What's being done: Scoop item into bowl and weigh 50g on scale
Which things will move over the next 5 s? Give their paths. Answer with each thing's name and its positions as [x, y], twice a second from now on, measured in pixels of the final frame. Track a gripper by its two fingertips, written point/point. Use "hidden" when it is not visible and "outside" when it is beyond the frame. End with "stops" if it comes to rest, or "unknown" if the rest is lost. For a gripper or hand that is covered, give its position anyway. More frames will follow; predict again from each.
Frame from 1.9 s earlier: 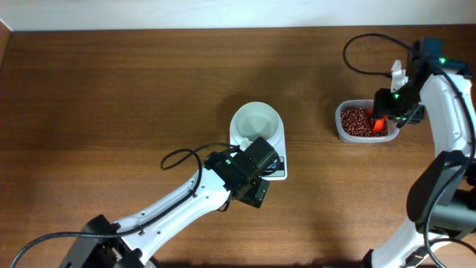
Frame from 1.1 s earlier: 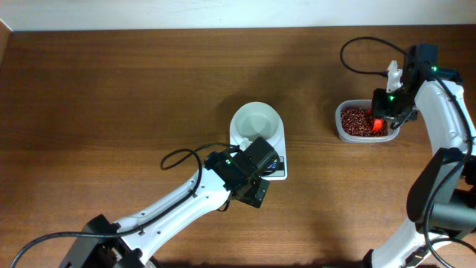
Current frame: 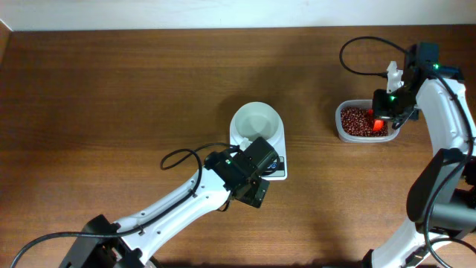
red scoop: [379, 119] [377, 119] [374, 119] [373, 116] [379, 115] [383, 113] [374, 107] [333, 105] [287, 109] [279, 113] [273, 114]
robot's right gripper: [379, 116]/[379, 116] [375, 112]/[375, 112] [373, 114]/[373, 114] [382, 114]/[382, 114] [396, 118]/[396, 118] [400, 115]/[400, 115] [398, 108]/[398, 108] [347, 104]/[347, 104] [292, 107]/[292, 107] [293, 109]/[293, 109] [286, 107]/[286, 107]

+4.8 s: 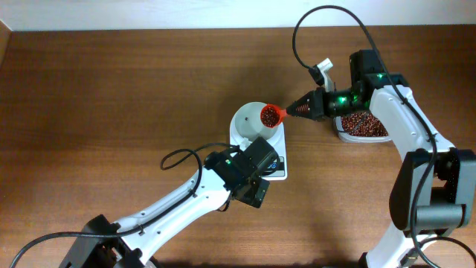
red scoop: [274, 115] [272, 112] [269, 108] [266, 109] [263, 105] [293, 98] [324, 90] [376, 113] [385, 115] [382, 111] [379, 107]
robot's right gripper: [288, 110]/[289, 110] [284, 102]/[284, 102] [277, 102]/[277, 102] [271, 106]/[272, 106] [268, 104]/[268, 104] [270, 99]/[270, 99] [335, 85]/[335, 85] [392, 107]/[392, 107] [372, 119]/[372, 119] [393, 114]/[393, 114] [395, 109]/[395, 109]

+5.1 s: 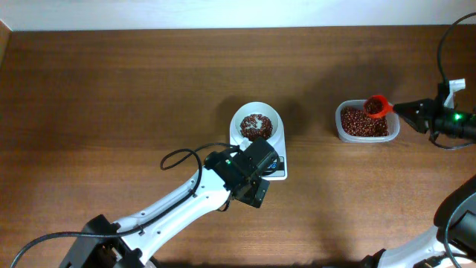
red scoop: [379, 106] [341, 98] [279, 110] [271, 112] [270, 108] [268, 105] [269, 105] [271, 108] stops
robot's right gripper: [394, 108]/[394, 108] [358, 99]/[358, 99] [296, 107]/[296, 107] [285, 108]/[285, 109] [287, 102]/[287, 102] [277, 99]/[278, 99] [278, 99]/[278, 99] [279, 103]/[280, 103] stops

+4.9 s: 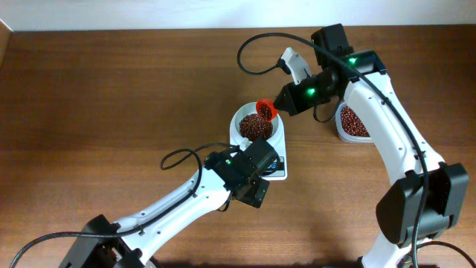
red scoop: [268, 109] [269, 108] [267, 102] [267, 101] [267, 101] [269, 102] [269, 106] [267, 106] [268, 98] [274, 94] [276, 99]
robot's right gripper: [276, 105]/[276, 105] [276, 103]/[277, 103] [280, 97]/[280, 97] [279, 97]/[279, 97] [279, 97]/[279, 97] [281, 97]/[281, 97] [278, 102]/[278, 102] [275, 102]/[275, 102] [283, 93]/[283, 93] [289, 89]/[289, 89] [290, 94]/[290, 94]

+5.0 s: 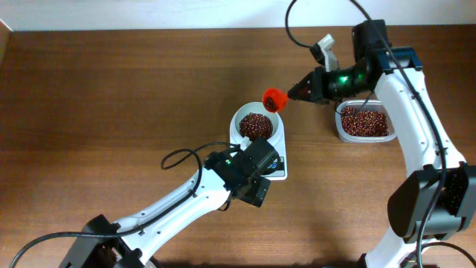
red scoop: [276, 99] [272, 105] [271, 106] [271, 103] [272, 98] [268, 102] [263, 108] [260, 107] [260, 109] [263, 106] [269, 105]
robot's right gripper: [290, 94]/[290, 94] [283, 97]/[283, 97] [277, 102]/[277, 102] [280, 96]/[280, 96] [286, 92]/[286, 92] [278, 104]/[278, 104] [271, 104]/[271, 104] [269, 103]/[269, 102] [270, 104]/[270, 104] [273, 101]/[273, 101] [277, 101]/[278, 101]

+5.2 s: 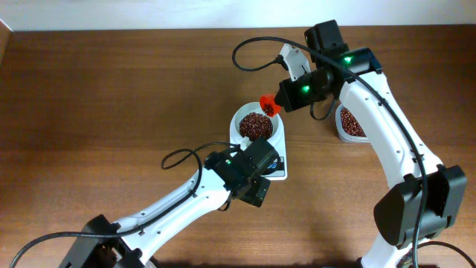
robot's right gripper: [278, 101]/[278, 100] [277, 99]/[277, 99] [276, 102]/[276, 102] [280, 98]/[280, 98] [282, 97]/[282, 97] [282, 97]/[282, 97] [278, 99]/[278, 99] [271, 103]/[272, 103] [268, 106]/[268, 106] [274, 97]/[274, 96] [278, 92]/[279, 92]

